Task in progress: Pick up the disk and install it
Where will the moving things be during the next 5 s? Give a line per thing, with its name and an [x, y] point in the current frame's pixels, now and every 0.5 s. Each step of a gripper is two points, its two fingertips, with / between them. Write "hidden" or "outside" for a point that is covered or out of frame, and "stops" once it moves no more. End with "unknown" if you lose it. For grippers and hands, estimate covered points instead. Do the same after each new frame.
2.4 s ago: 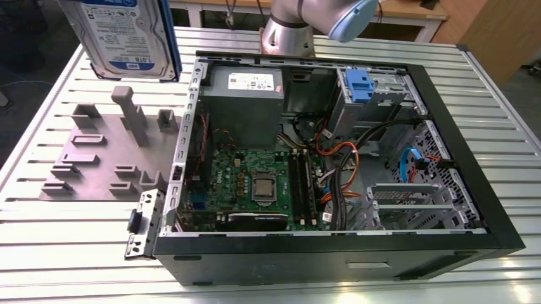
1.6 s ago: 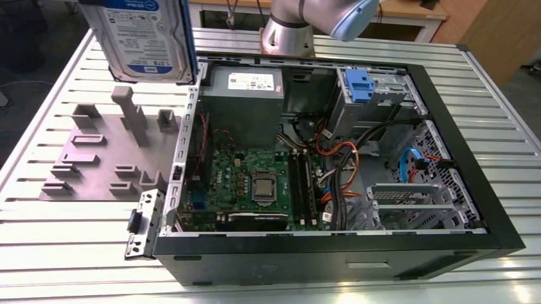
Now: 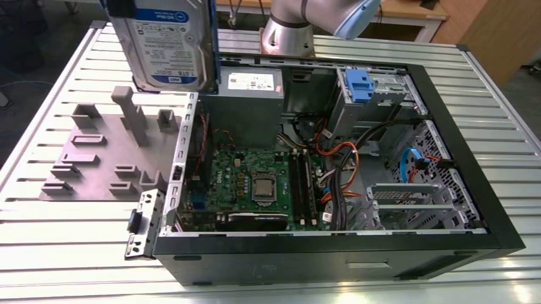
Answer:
hard disk in blue caddy: [164, 35] [182, 37] [199, 38] [211, 40] [221, 41] [230, 42] [233, 43] [233, 44] [236, 45] [248, 49] [260, 52]
black two-finger gripper: [122, 15]/[128, 5] [143, 17]/[148, 7] [161, 19]/[167, 9] [175, 20]/[179, 10] [186, 22]/[190, 12] [195, 24]/[199, 13] [198, 24]/[201, 13] [199, 25]/[202, 14] [201, 26]/[205, 15] [215, 30]/[218, 19] [228, 34]/[230, 22]

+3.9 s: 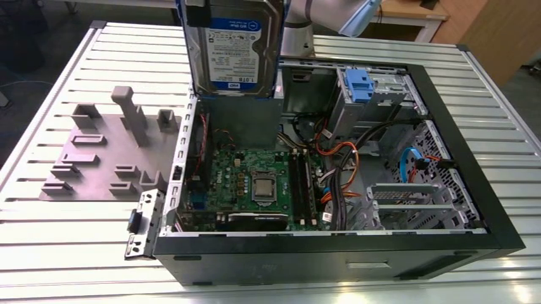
hard disk in blue caddy: [233, 45] [246, 48] [258, 51] [270, 54] [281, 57] [292, 59] [303, 62] [314, 64] stops
black two-finger gripper: [199, 25]/[202, 14] [212, 29]/[215, 18] [226, 33]/[228, 21] [239, 37]/[241, 25] [251, 40]/[253, 28] [263, 42]/[264, 30] [275, 45]/[275, 33] [287, 48]/[287, 35] stops

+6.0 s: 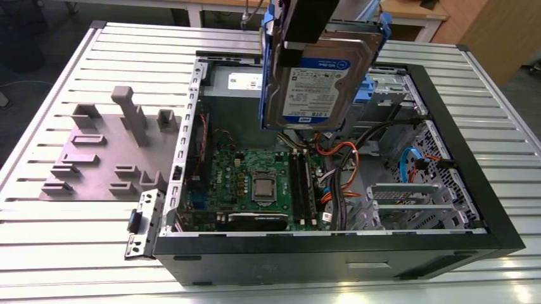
hard disk in blue caddy: [318, 78] [322, 81] [330, 84] [341, 87] [347, 95] [353, 103] [360, 110] [371, 115] [380, 121] [388, 127] [396, 130]
black two-finger gripper: [290, 65]/[290, 51] [293, 69]/[293, 56] [302, 73]/[301, 59] [314, 75]/[313, 62] [320, 84]/[318, 70] [325, 94]/[322, 79] [332, 102]/[329, 87] [346, 107]/[342, 92] [355, 115]/[351, 99] [363, 123]/[359, 107] [373, 127]/[368, 111]

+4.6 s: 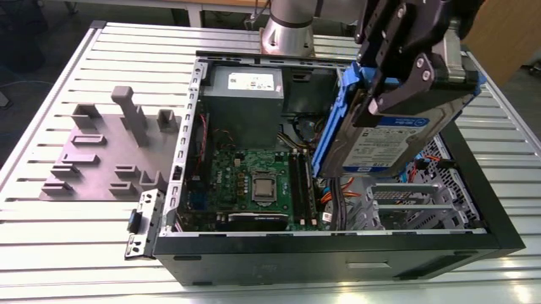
hard disk in blue caddy: [390, 128] [398, 131] [407, 134] [417, 139] [423, 145] [430, 149] [437, 152] [443, 153] [449, 154] [451, 155] [453, 156]
black two-finger gripper: [365, 124]/[361, 108] [375, 127]/[370, 111] [386, 131]/[380, 115] [397, 136]/[391, 120] [404, 144]/[398, 128] [412, 149]/[406, 132] [421, 152]/[415, 135] [430, 154]/[423, 137] [437, 156]/[430, 139] [441, 157]/[434, 140] [443, 159]/[436, 142]

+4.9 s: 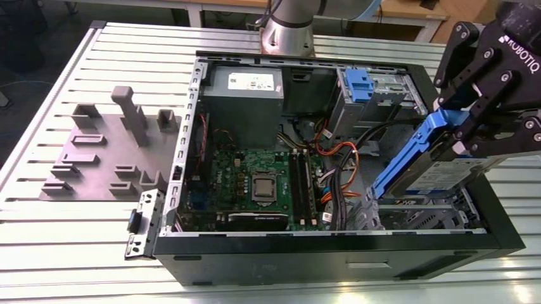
hard disk in blue caddy: [453, 156] [453, 157] [452, 159] [451, 160] [450, 161] [449, 161] [449, 161] [447, 163] [401, 202] [392, 209] [392, 209]
black two-finger gripper: [443, 159]/[436, 142] [444, 160]/[437, 143] [443, 162]/[436, 145] [441, 164]/[434, 147] [440, 165]/[433, 148] [439, 166]/[432, 149] [439, 166]/[432, 149] [439, 167]/[429, 145] [438, 171]/[423, 137] [432, 169]/[420, 143] [425, 168]/[418, 153]

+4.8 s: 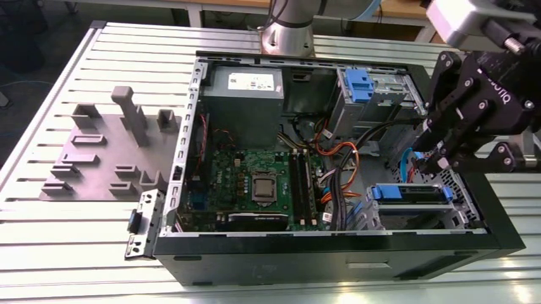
black two-finger gripper: [428, 168]/[419, 149] [421, 168]/[417, 158] [417, 169]/[414, 164] [415, 172]/[412, 167] [412, 175]/[410, 170] [409, 179]/[407, 174] [405, 183]/[402, 177] stops

